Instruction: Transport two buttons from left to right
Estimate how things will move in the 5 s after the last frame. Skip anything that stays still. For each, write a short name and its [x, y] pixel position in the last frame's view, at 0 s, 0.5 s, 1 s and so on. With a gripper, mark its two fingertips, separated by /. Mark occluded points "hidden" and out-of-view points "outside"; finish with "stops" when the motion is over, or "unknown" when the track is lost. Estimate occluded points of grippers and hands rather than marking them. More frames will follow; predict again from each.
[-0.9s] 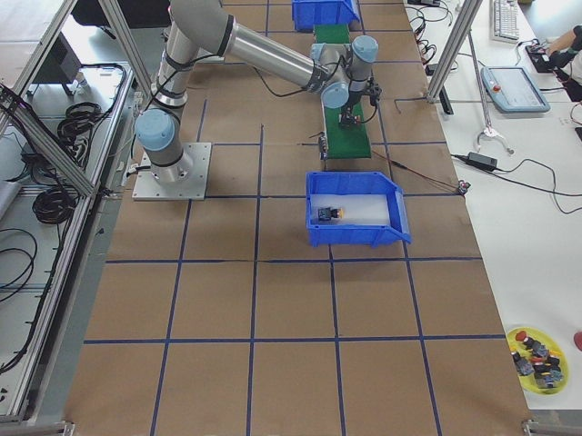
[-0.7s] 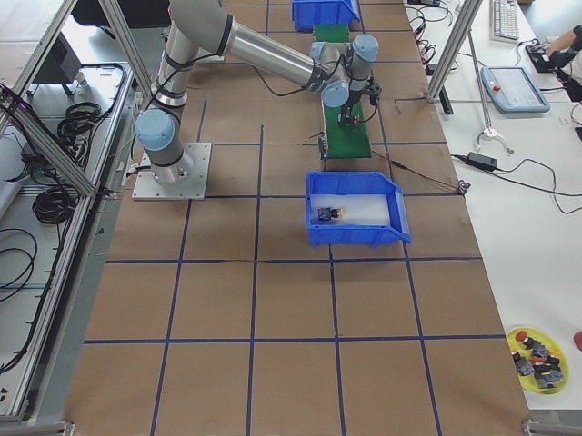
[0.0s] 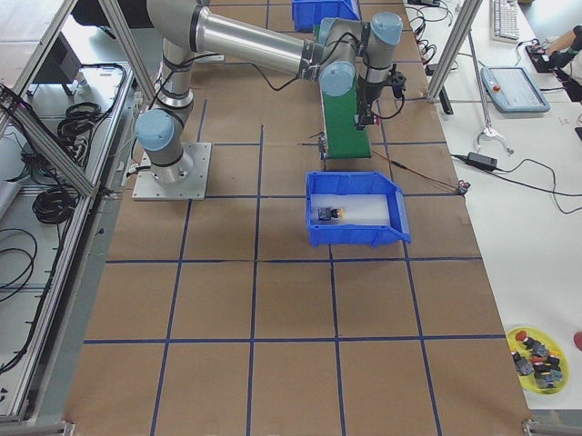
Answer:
red-capped push button: [366, 120] [372, 159] [370, 178] [367, 198] [365, 212] stops
robot's right gripper: [358, 122]/[360, 130] [364, 163]/[368, 173] [367, 196]/[372, 207] [360, 210]/[363, 220] [356, 212]/[360, 222] [357, 209]/[360, 219] [358, 203]/[363, 219] [361, 188]/[370, 211] [354, 146]/[364, 169] [341, 99]/[343, 121] [318, 65]/[316, 84]

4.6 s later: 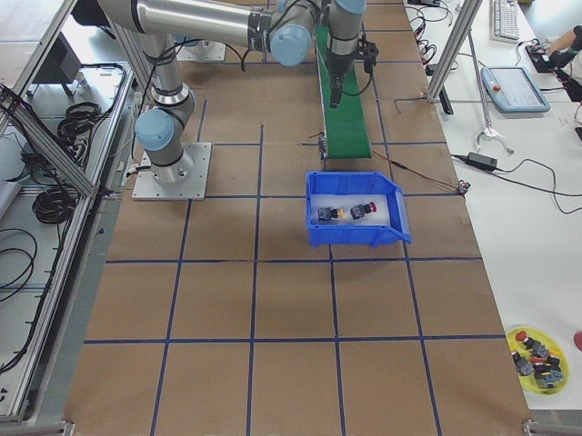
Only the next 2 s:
robot's right gripper: [334, 86]/[333, 107] [314, 61]/[312, 80] [307, 51]/[306, 70] stops

